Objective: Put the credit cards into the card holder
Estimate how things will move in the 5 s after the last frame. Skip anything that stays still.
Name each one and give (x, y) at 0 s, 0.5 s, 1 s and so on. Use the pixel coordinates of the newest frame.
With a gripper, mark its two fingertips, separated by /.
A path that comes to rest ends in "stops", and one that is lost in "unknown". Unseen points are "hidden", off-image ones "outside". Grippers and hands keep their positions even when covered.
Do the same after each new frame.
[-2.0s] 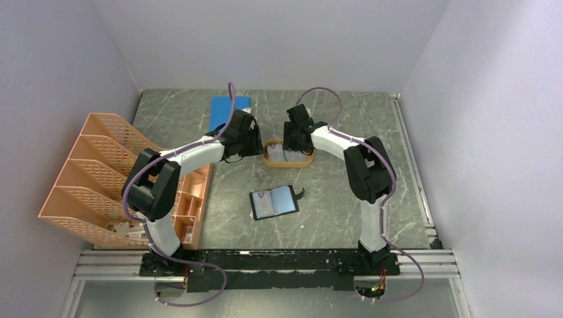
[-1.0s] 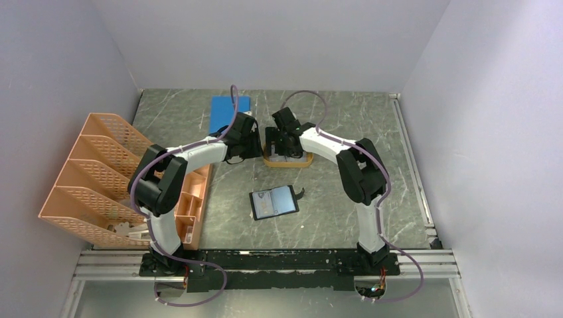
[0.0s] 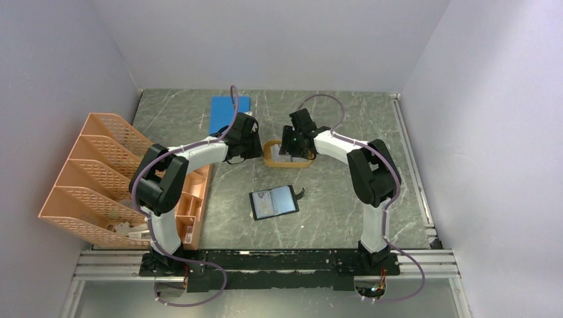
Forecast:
silver-white credit card: (295, 156) (295, 156) (295, 156) (293, 153) (291, 149) (292, 151) (288, 149) (286, 146) (285, 142) stops
robot's left gripper: (259, 156)/(263, 155) (259, 156)/(263, 155) (260, 155)/(263, 155) (260, 155)/(263, 155) (260, 155)/(263, 154) (255, 153)/(263, 151) (255, 147)/(267, 144) (259, 153)/(266, 149) (267, 148)/(271, 144) (270, 149)/(272, 146) (272, 149)/(275, 146)
robot's right gripper: (280, 153)/(292, 155) (284, 152)/(288, 153) (290, 153)/(291, 153) (291, 148)/(291, 149) (293, 147)/(293, 148) (297, 150)/(297, 150) (295, 148)/(295, 148) (293, 147)/(293, 147) (293, 140)/(293, 140) stops

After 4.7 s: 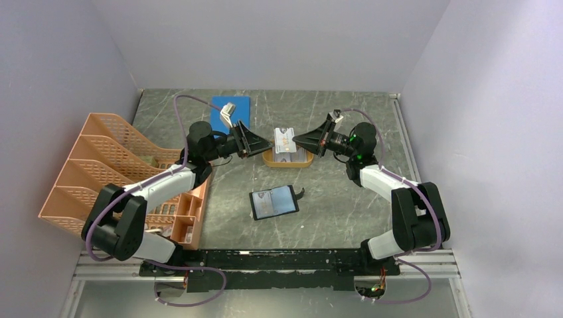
silver-white credit card: (284, 141) (284, 141) (284, 141) (284, 141) (284, 144) (285, 147) (287, 149) (294, 147) (303, 155) (313, 178) (319, 187)
robot's left gripper: (271, 148)/(274, 145) (274, 149)/(276, 146) (279, 147)/(280, 145) (279, 143)/(279, 143) (280, 139)/(280, 139) (279, 147)/(279, 147) (277, 149)/(277, 149) (275, 149)/(275, 149) (269, 149)/(277, 146) (276, 168)/(296, 173) (273, 194)/(292, 204)
robot's right gripper: (293, 139)/(293, 139) (293, 138)/(293, 139) (292, 139)/(292, 139) (292, 140)/(292, 140) (290, 138)/(290, 138) (290, 146)/(290, 146) (295, 150)/(295, 150) (300, 143)/(300, 143) (310, 147)/(311, 147) (319, 177)/(319, 177) (325, 185)/(325, 185)

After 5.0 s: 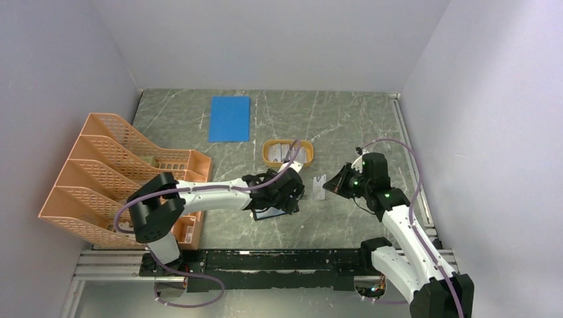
silver-white credit card: (319, 187) (322, 185) (317, 189) (306, 199) (298, 207) (298, 208) (298, 209) (298, 208) (297, 210) (292, 211) (285, 210)
robot's left gripper: (273, 194)/(292, 204) (273, 195)/(289, 204) (281, 200)/(282, 200) (278, 200)/(278, 200) (278, 200)/(278, 200) (278, 200)/(278, 200) (277, 200)/(278, 200) (277, 200)/(277, 200) (277, 200)/(277, 200) (272, 202)/(273, 202) (263, 196)/(268, 198)
robot's right gripper: (324, 185)/(325, 185) (327, 183)/(328, 183) (327, 182)/(327, 182) (307, 197)/(307, 197) (302, 201)/(302, 201) (301, 204)/(301, 204) (302, 202)/(302, 202) (302, 201)/(302, 201) (301, 204)/(301, 204) (296, 205)/(296, 205) (289, 203)/(289, 204)

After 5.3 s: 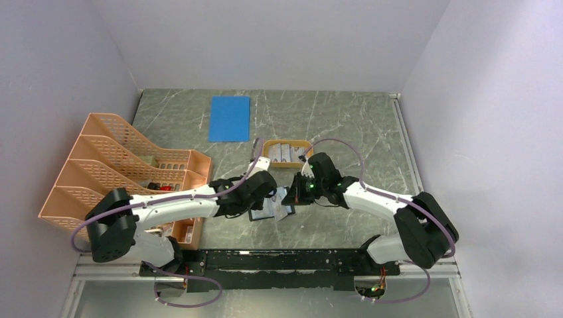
silver-white credit card: (281, 207) (272, 208) (278, 200) (276, 201) (274, 201) (271, 202) stops
robot's left gripper: (253, 196)/(260, 198) (257, 196)/(262, 197) (248, 201)/(251, 201) (239, 207)/(242, 207) stops

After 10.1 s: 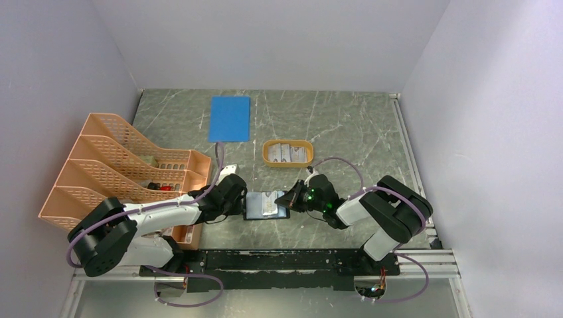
silver-white credit card: (270, 204) (268, 204) (264, 205) (258, 206) (258, 206) (258, 206) hidden hidden hidden hidden hidden
robot's left gripper: (242, 207)/(242, 207) (242, 207)/(242, 207) (243, 207)/(243, 207) (244, 207)/(244, 207) (243, 208)/(243, 208) (237, 211)/(238, 211) (244, 210)/(244, 210) (260, 205)/(261, 205) (245, 197)/(248, 197) (230, 194)/(240, 193) (248, 198)/(260, 198)
robot's right gripper: (276, 200)/(276, 201) (273, 203)/(273, 204) (269, 204)/(269, 204) (261, 203)/(265, 205) (267, 187)/(278, 188) (291, 198)/(303, 199) (296, 196)/(297, 196) (285, 193)/(285, 193) (262, 198)/(262, 198) (251, 195)/(262, 190) (278, 201)/(288, 199)

